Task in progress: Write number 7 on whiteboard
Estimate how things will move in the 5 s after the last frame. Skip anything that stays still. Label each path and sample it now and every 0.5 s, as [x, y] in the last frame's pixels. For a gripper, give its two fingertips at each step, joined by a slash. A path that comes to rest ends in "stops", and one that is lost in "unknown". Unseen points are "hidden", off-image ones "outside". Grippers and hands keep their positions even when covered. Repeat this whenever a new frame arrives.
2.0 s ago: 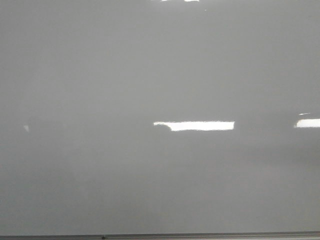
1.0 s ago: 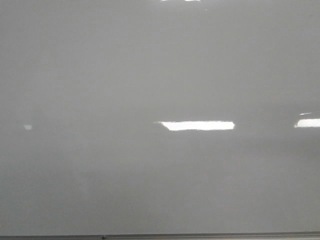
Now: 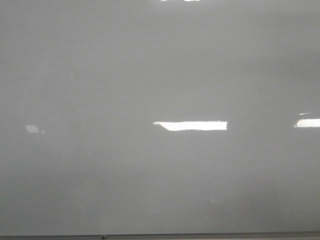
whiteboard marker with taped red magnet: hidden hidden hidden hidden hidden hidden hidden hidden [8, 11] [48, 22] [96, 36]
left gripper: outside outside outside outside outside outside outside outside [4, 34]/[1, 26] [41, 48]/[39, 40] [84, 65]/[86, 56]

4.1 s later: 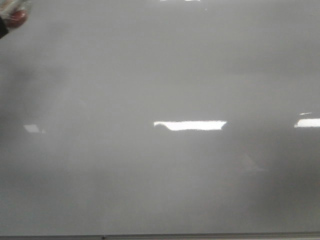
whiteboard marker with taped red magnet: [8, 11] [56, 25] [104, 39] [152, 52] [196, 41] [239, 30] [264, 20] [214, 13] [191, 20] [195, 42] [202, 45]
left gripper: [4, 34]/[1, 26] [48, 51]/[47, 43] [92, 68]/[93, 59] [135, 85]/[139, 76] [93, 62]/[93, 57] [49, 37]/[45, 38] [13, 17]/[7, 22] [11, 13]/[4, 18] [10, 11]/[3, 16] [11, 10]/[3, 16] [23, 11]/[15, 15]
right gripper: outside outside outside [213, 59]/[199, 51] [249, 44]/[238, 36] [286, 28]/[277, 21] [303, 15]/[296, 9] [244, 14]/[238, 8] [214, 24]/[208, 18] [218, 46]/[212, 40] [240, 51]/[232, 44]

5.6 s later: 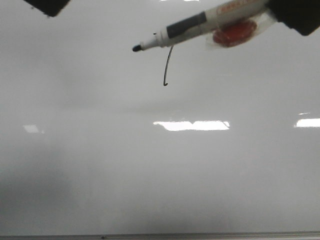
whiteboard marker with taped red magnet: [215, 19] [205, 9] [203, 8] [136, 7] [42, 0] hidden [0, 9] [0, 21] [0, 33] [0, 40] [0, 40]
left gripper: [57, 12]/[47, 14] [192, 37]/[176, 39] [190, 41]/[171, 44] [122, 31]/[104, 31] [26, 7]/[9, 4] outside outside outside outside outside outside
right gripper: [296, 28]/[280, 17] [299, 19]/[282, 9] [296, 17]/[280, 7] [301, 19]/[283, 8] outside outside outside outside outside outside outside

